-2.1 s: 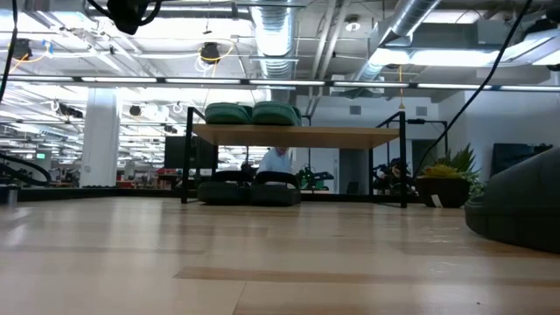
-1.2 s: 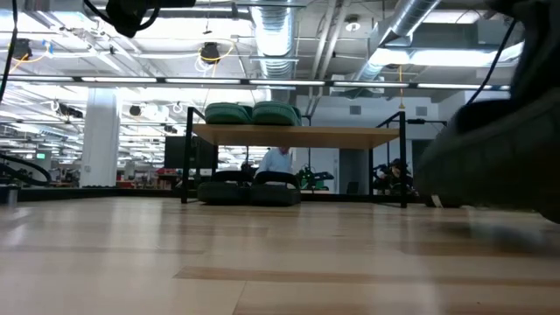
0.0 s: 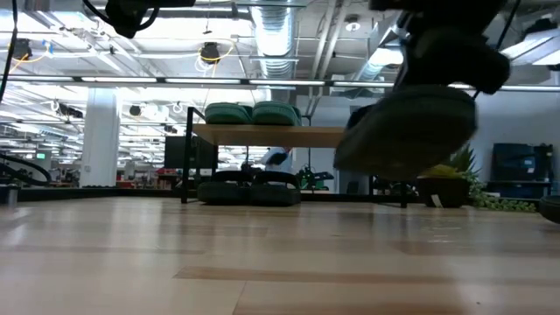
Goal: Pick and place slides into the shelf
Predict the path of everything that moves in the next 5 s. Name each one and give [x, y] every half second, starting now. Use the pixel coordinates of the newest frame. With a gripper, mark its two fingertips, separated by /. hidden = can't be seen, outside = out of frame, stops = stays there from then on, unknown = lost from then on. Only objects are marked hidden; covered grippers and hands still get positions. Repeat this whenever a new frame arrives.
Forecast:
black slide sandal: [405, 133] [367, 151] [342, 161] [331, 176] [335, 188] stops
robot's left gripper: outside outside outside outside [178, 1]/outside stops
robot's right gripper: [387, 113]/[387, 113] [361, 130]/[361, 130] [336, 140]/[336, 140] [324, 153]/[324, 153] [325, 163]/[325, 163] [325, 168]/[325, 166] [325, 169]/[325, 166] [326, 150]/[325, 148] [340, 128]/[336, 129] [337, 147]/[337, 147] [342, 186]/[342, 186]

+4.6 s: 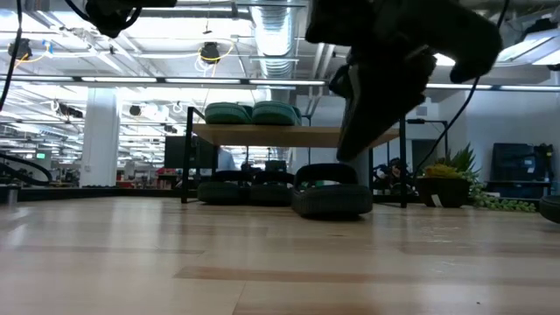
robot's left gripper: [175, 1]/outside [175, 1]/outside [174, 5]/[174, 4] [174, 6]/[173, 5] [172, 11]/[172, 9] [171, 13]/[171, 12] [172, 14]/[171, 13] [172, 14]/[171, 13] [172, 14]/[171, 13] [170, 18]/[170, 17] [172, 19]/[172, 17]
robot's right gripper: [339, 161]/[339, 161] [338, 186]/[338, 186] [334, 197]/[334, 197] [327, 198]/[327, 198] [328, 199]/[328, 199] [329, 199]/[329, 199] [328, 199]/[328, 199] [338, 201]/[338, 201] [348, 200]/[348, 200] [346, 198]/[346, 198] [340, 197]/[340, 197]

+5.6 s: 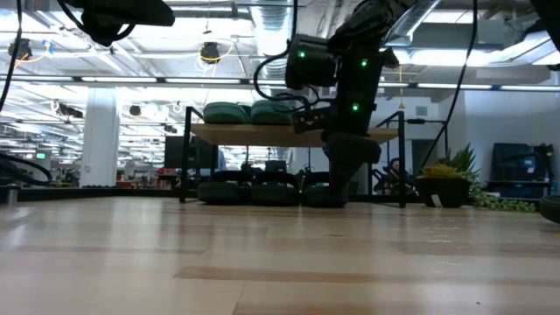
black slide sandal: [558, 203] [558, 203] [558, 203] [558, 203] [558, 203] [558, 203] [558, 203] [558, 203] [558, 200] [558, 194] [558, 166]
robot's left gripper: [172, 19]/[172, 18] [171, 18]/[171, 16] [171, 19]/[171, 17] [177, 24]/[177, 23] [185, 26]/[185, 24] [188, 29]/[189, 28] stops
robot's right gripper: [330, 196]/[330, 196] [337, 174]/[337, 174] [469, 81]/[469, 81] outside outside outside outside outside outside outside outside

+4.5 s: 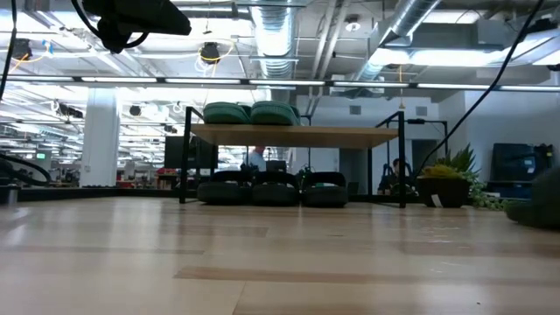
black slide sandal: [558, 194] [558, 166] [502, 143] [439, 152] [413, 176] [406, 186] [395, 182] [388, 185] [388, 188] stops
robot's left gripper: [190, 29]/[190, 27] [189, 31]/[189, 30] [188, 31]/[189, 30] [183, 25]/[183, 24] [177, 21]/[177, 20] [176, 25]/[176, 24] stops
robot's right gripper: outside outside [481, 119]/[481, 119] [406, 139]/[406, 138] [397, 165]/[397, 165] [396, 171]/[396, 171] [379, 168]/[379, 168] [372, 171]/[372, 171] stops

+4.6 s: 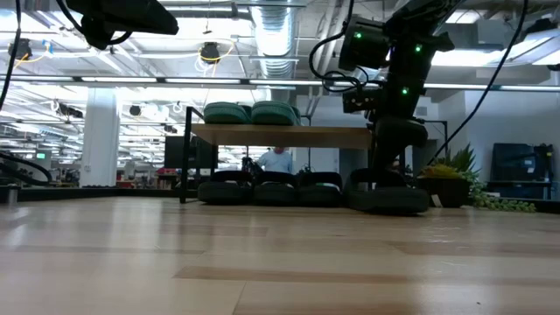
robot's right gripper: [372, 174]/[371, 169] [378, 175]/[375, 168] [406, 172]/[396, 166] [406, 166]/[406, 166] [422, 184]/[421, 184] [414, 184]/[414, 184] [414, 193]/[414, 193] [409, 193]/[409, 193] [409, 194]/[409, 194] [412, 199]/[412, 199] [410, 205]/[410, 205]

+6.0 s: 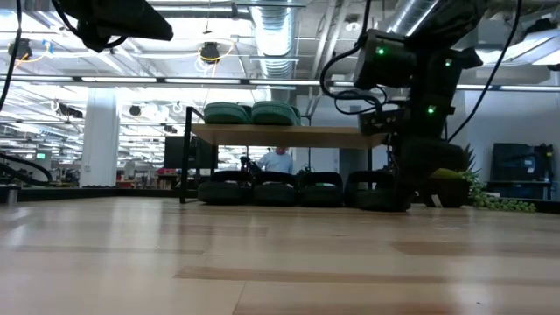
robot's left gripper: [172, 34]/[172, 33] [172, 34]/[172, 33] [172, 34]/[173, 33] [172, 34]/[173, 33] [172, 34]/[173, 33] [172, 35]/[172, 34] [171, 38]/[171, 37] [170, 39]/[171, 38] [170, 40]/[170, 39] [172, 32]/[173, 30] outside
robot's right gripper: [394, 204]/[394, 204] [390, 201]/[390, 201] [386, 199]/[386, 199] [383, 197]/[383, 197] [388, 202]/[388, 202] [385, 195]/[385, 195] [387, 201]/[387, 201] [381, 199]/[381, 199] [378, 195]/[378, 195] [393, 176]/[393, 176] [399, 6]/[399, 6]

